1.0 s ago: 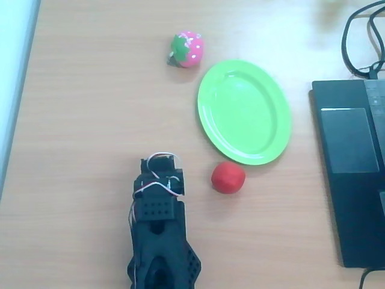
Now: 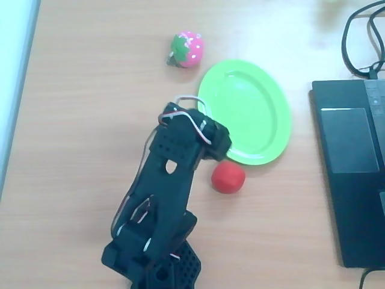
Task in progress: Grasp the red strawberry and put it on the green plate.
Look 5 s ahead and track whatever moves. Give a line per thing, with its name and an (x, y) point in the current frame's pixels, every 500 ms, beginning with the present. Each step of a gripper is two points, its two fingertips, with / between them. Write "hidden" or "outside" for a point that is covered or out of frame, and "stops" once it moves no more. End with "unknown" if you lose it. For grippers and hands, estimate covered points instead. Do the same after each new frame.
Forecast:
red strawberry: (228, 177) (228, 177) (228, 177) (231, 176) (229, 164) (223, 133) (233, 101) (238, 105) stops
gripper: (213, 153)/(172, 126) (246, 181)/(202, 162) (250, 181)/(211, 164) (248, 186)/(219, 172) (246, 177)/(228, 164) (217, 146)/(205, 125) (231, 113)/(232, 92) (236, 122)/(240, 104) (230, 123)/(238, 87) (197, 90)/(198, 74) (170, 121)/(170, 121)

